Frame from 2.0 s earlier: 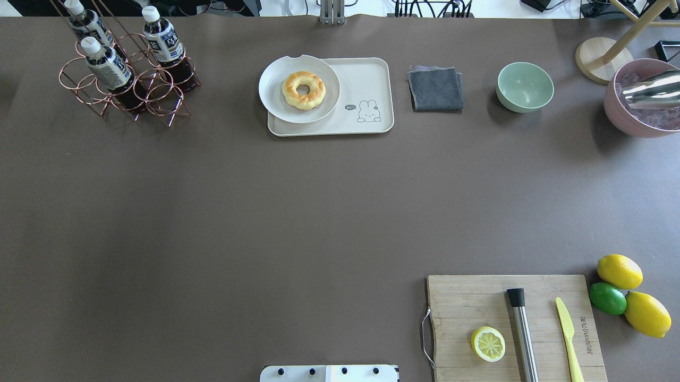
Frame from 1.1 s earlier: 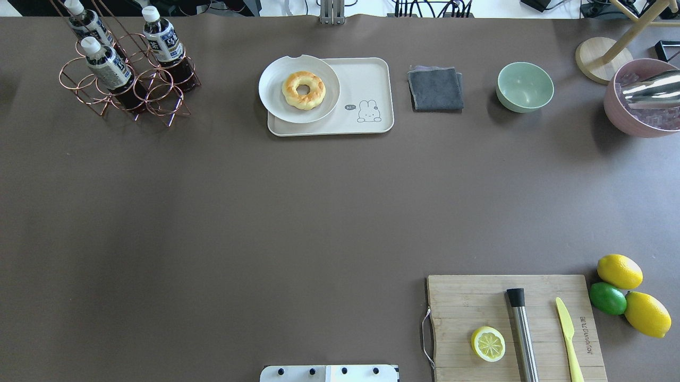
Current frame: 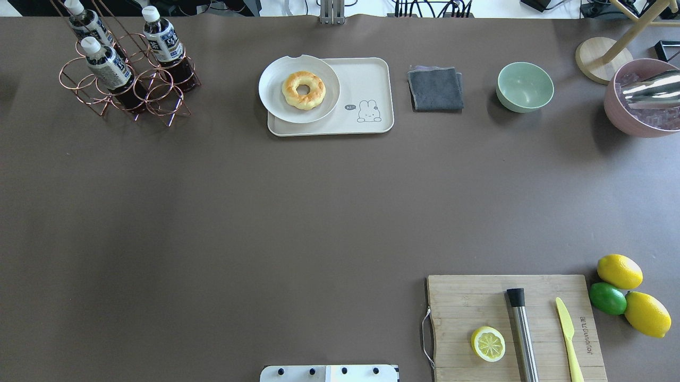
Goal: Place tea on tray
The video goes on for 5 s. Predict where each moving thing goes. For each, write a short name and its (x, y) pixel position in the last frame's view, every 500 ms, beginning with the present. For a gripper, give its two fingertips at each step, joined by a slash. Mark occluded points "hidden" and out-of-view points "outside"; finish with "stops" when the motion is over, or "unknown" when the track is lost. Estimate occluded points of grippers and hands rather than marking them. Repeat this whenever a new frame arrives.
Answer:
robot's left gripper: outside outside outside outside outside outside outside outside/(37, 78) (19, 61)/(60, 70) (66, 67)/(106, 81) (71, 49)/(111, 63)

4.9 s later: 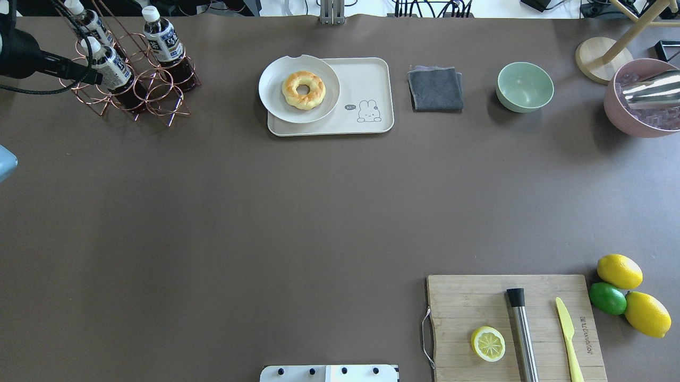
dark tea bottle with white cap: (115, 76) (115, 76) (115, 76) (115, 76) (115, 76) (115, 76) (115, 76) (116, 76) (99, 55) (85, 35) (58, 32)
robot's left gripper: (72, 50)/(112, 64) (60, 38)/(101, 50) (63, 34)/(101, 43) (75, 38)/(111, 46) (85, 41)/(114, 48) (87, 43)/(112, 49) (89, 45)/(110, 50) (90, 37)/(104, 39) (62, 7)/(77, 8) outside outside

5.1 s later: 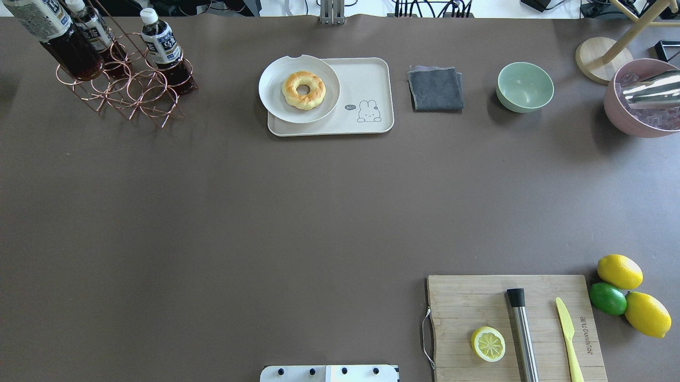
dark tea bottle with white cap: (54, 32) (130, 72) (205, 112) (270, 149) (311, 179) hidden hidden hidden hidden hidden (336, 190)
robot's left gripper: outside (65, 18)/(84, 21) (173, 74)/(193, 76) (256, 117)/(276, 117) (299, 149)/(318, 151) (313, 160)/(332, 162) (314, 163)/(333, 165) (325, 164)/(343, 166) (324, 164)/(341, 166) (306, 160)/(351, 165) (276, 127)/(326, 131)

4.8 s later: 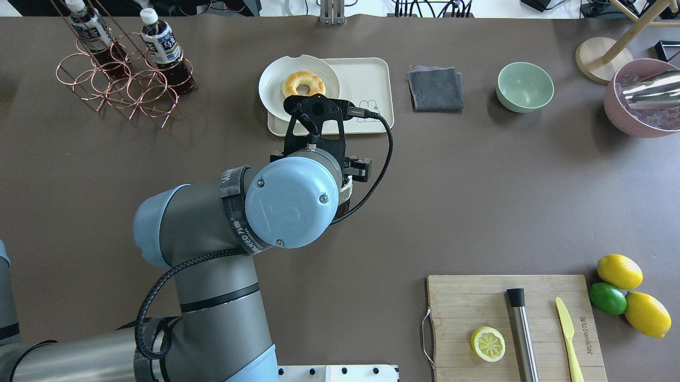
robot's left gripper: (298, 148)/(349, 153) (219, 98)/(269, 103) (135, 83)/(187, 88) (45, 82)/(99, 80) outside outside outside outside stops
robot's right gripper: outside outside (669, 82)/outside (581, 84)/(621, 85) (487, 104)/(529, 107) (405, 148)/(449, 148) (348, 147)/(396, 147) (320, 155)/(371, 152) (303, 161)/(351, 156) (313, 164)/(353, 160) (321, 166)/(347, 163)

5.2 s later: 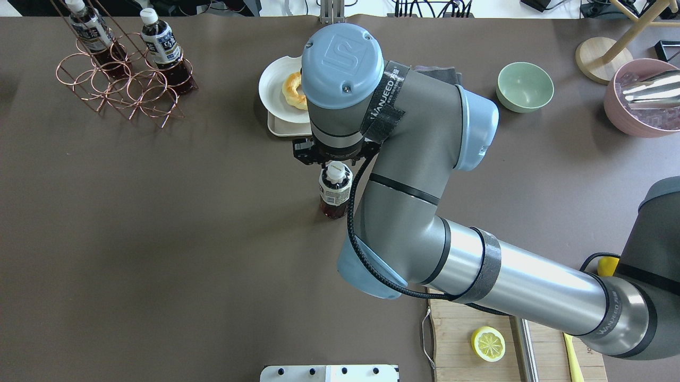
dark tea bottle with white cap: (336, 190) (336, 190) (338, 190) (353, 145) (371, 94) (374, 80) (376, 67) (377, 63) (373, 63) stops
robot's right gripper: (319, 169)/(347, 166) (320, 171)/(345, 170) (326, 167)/(343, 166) (347, 121)/(365, 121) (366, 65)/(383, 65) (370, 43)/(385, 43) (373, 39)/(388, 39) (371, 38)/(385, 38) (362, 36)/(390, 36) (358, 21)/(401, 22) (409, 18)/(458, 15)

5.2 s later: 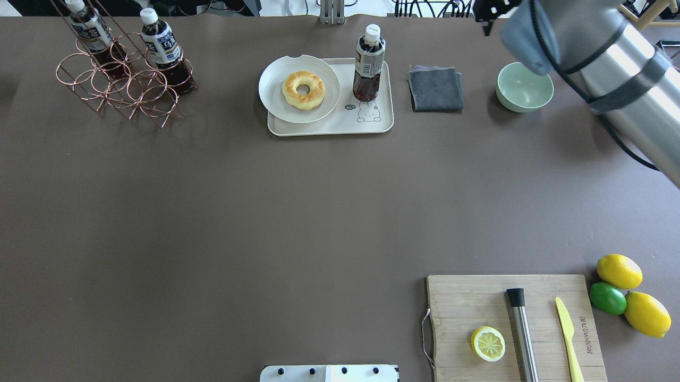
robot's right gripper: (478, 35)/(528, 26) (641, 93)/outside outside outside outside outside outside outside stops

